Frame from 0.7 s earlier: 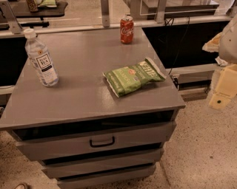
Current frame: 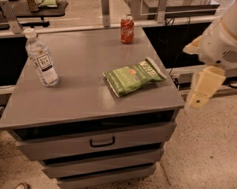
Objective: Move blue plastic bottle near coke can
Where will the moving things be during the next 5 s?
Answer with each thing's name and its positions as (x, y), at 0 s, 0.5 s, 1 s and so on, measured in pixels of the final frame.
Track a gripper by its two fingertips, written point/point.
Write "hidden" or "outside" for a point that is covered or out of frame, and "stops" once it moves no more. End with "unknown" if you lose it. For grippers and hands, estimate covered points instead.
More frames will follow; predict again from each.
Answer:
clear plastic bottle: (42, 60) (42, 60) (42, 60) (42, 60) (42, 60) (42, 60) (42, 60) (42, 60) (46, 60) (63, 56) (78, 53)
robot gripper: (190, 111)/(183, 50) (157, 106)/(151, 49) (123, 101)/(120, 48) (99, 93)/(101, 42) (65, 80)/(73, 35) (53, 80)/(64, 39) (40, 80)/(54, 44) (32, 77)/(42, 53) (35, 72)/(44, 55) (51, 67)/(59, 52) (67, 63)/(75, 49)

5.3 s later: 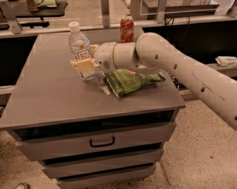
clear plastic bottle: (82, 53) (104, 36) (133, 19) (151, 16) (160, 16) (156, 21) (149, 25) (144, 25) (139, 25) stops
robot gripper: (71, 63)/(79, 49) (92, 46)/(101, 33) (121, 31)/(130, 18) (138, 24)/(148, 13) (147, 22)/(157, 13) (144, 26)/(154, 17) (138, 29)/(147, 21) (133, 30)/(142, 22) (129, 30)/(138, 22) (125, 34)/(137, 20) (125, 37)/(137, 19)

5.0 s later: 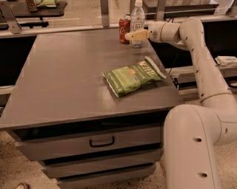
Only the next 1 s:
robot gripper: (125, 37)/(137, 19) (133, 34)/(145, 13) (140, 32)/(153, 5)

